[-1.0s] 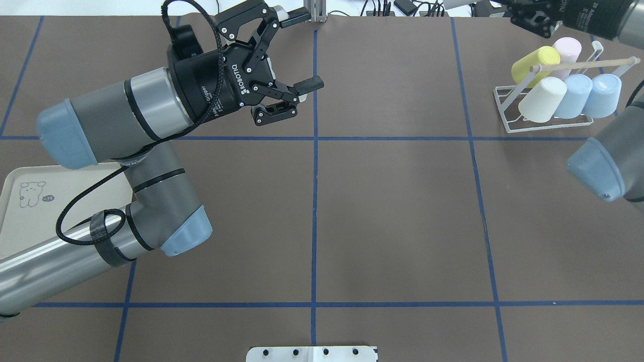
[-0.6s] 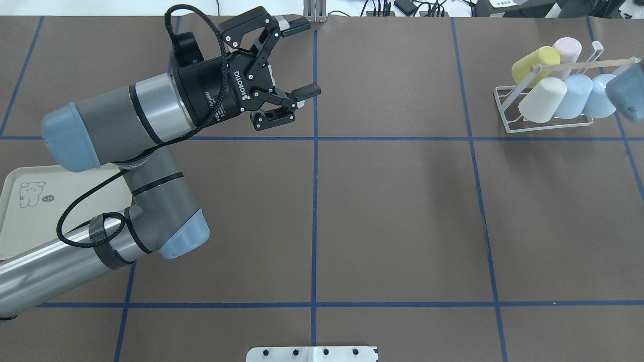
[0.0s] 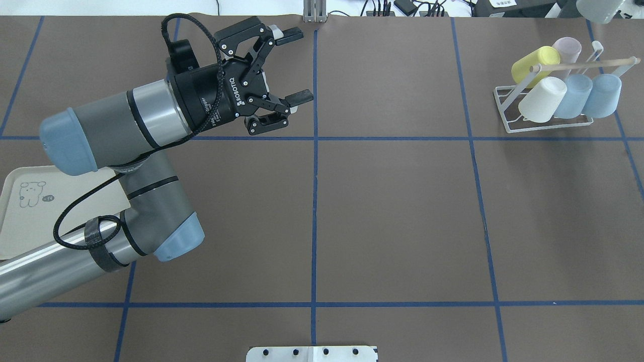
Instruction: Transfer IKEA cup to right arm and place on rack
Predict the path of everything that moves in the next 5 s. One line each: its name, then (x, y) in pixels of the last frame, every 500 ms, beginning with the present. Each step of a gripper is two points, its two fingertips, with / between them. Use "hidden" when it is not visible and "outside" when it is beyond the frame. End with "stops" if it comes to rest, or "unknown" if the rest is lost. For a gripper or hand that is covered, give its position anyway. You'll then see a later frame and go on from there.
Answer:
grey cup: (600, 6) (612, 18) (612, 25) (609, 32) (606, 39) (598, 50) (590, 55) stops
robot's left gripper: (311, 91)/(301, 34) (310, 92)/(301, 36) (310, 93)/(301, 38) (311, 94)/(302, 40) (312, 95)/(303, 40) (312, 95)/(303, 40) (311, 96)/(306, 44) (254, 96)/(262, 60) (83, 82)/(99, 71) outside outside
robot's right gripper: outside (609, 4)/outside (602, 15)/(627, 9) (597, 21)/(622, 15) (595, 31)/(619, 25) (589, 40)/(613, 34) (585, 44)/(620, 34) (609, 19)/outside outside outside outside

